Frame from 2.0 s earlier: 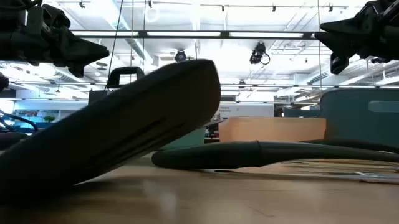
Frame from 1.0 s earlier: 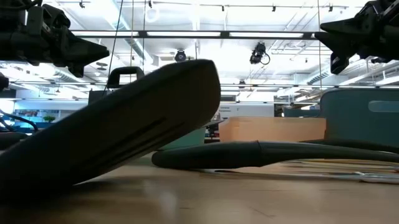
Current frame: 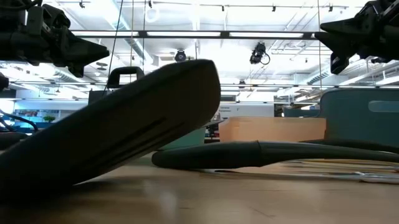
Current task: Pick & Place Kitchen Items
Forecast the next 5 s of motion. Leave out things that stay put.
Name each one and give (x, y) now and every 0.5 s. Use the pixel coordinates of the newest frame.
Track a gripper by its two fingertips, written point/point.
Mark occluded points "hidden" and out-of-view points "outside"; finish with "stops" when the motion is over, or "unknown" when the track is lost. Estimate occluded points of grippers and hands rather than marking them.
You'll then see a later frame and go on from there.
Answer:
robot's left gripper: (109, 54)/(107, 52) (109, 54)/(107, 52) (109, 54)/(107, 52) (109, 54)/(107, 52) (109, 54)/(107, 50) (109, 49)/(107, 46) (104, 2)/(104, 2) (76, 45)/(75, 44) (59, 57)/(51, 48) (46, 78)/(13, 59) (14, 111)/outside
robot's right gripper: (320, 27)/(314, 35) (320, 27)/(314, 35) (320, 27)/(314, 35) (320, 27)/(314, 35) (319, 27)/(314, 34) (316, 28)/(312, 35) (311, 43)/(310, 44) (309, 40)/(309, 41) stops

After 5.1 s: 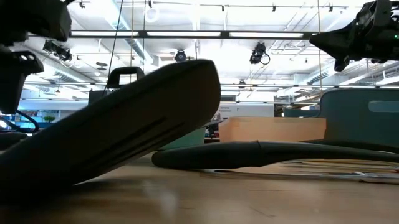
slotted metal spatula with black handle: (103, 134) (103, 134) (103, 133) (115, 96) (134, 42) (163, 2) (167, 30) (170, 44) (172, 36) (172, 43) (170, 53)
robot's left gripper: (8, 120)/outside (6, 154)/outside outside outside (105, 17)/(101, 18) outside (145, 39)/(145, 42) (134, 52)/(134, 52) (142, 35)/(140, 39) (156, 28)/(154, 33) (163, 41)/(159, 45)

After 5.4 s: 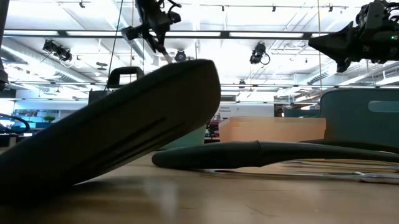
slotted metal spatula with black handle: (169, 60) (175, 85) hidden hidden hidden hidden hidden hidden hidden hidden hidden
robot's left gripper: (162, 47)/(156, 50) (171, 68)/(164, 70) (172, 80)/(166, 83) (171, 93)/(164, 95) (175, 95)/(164, 99) (178, 67)/(169, 73) outside outside (138, 11)/(138, 11) (115, 16)/(115, 16) (103, 28)/(103, 28)

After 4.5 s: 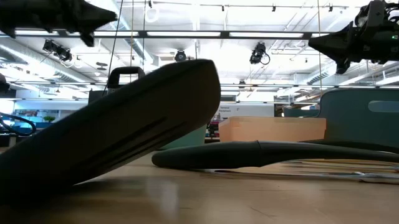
dark teal bin: (367, 123) (367, 123) (367, 123) (367, 123) (367, 123) (367, 123) (366, 123) (361, 125) (358, 125) stops
robot's left gripper: (115, 16)/(115, 16) (103, 28)/(103, 28) (108, 44)/(107, 44) (112, 55)/(111, 54) (111, 58)/(111, 58) stops
robot's right gripper: (308, 42)/(307, 43) (308, 42)/(307, 44) (317, 9)/(316, 11) (286, 8)/(286, 10) (320, 50)/(311, 56) (341, 105)/(328, 104) (351, 132)/(340, 128) (343, 140)/(334, 134) (341, 138)/(329, 136) (368, 138)/(352, 139) (374, 157)/(359, 156)

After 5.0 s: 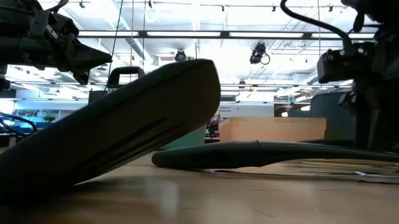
utensil with light wooden handle: (349, 164) (349, 164) (348, 163) (335, 113) (322, 63) (309, 12) (300, 20) (291, 27) (280, 42) (265, 84) (261, 111)
robot's right gripper: (374, 157)/(359, 156) (378, 168)/(366, 167) (378, 168)/(371, 168) (328, 99)/(321, 102) outside (322, 28)/(320, 34) (320, 27)/(318, 32) outside/(297, 1) (289, 46)/(293, 47) (278, 84)/(282, 84) (274, 107)/(278, 106)

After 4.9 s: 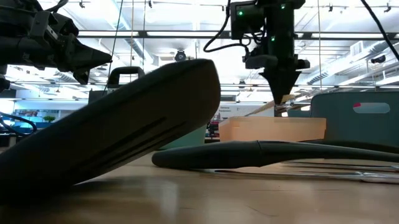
utensil with light wooden handle: (262, 109) (258, 120) hidden hidden hidden hidden hidden hidden hidden hidden hidden
orange bin: (272, 134) (271, 134) (269, 134) (268, 134) (266, 134) stops
robot's right gripper: (278, 104)/(282, 103) (269, 117)/(274, 116) (273, 134)/(278, 133) (266, 137)/(272, 136) (265, 151)/(271, 151) (263, 149)/(271, 149) (258, 146)/(266, 145) (253, 128)/(262, 127) (254, 72)/(254, 73) (269, 109)/(266, 109) (276, 123)/(273, 122)

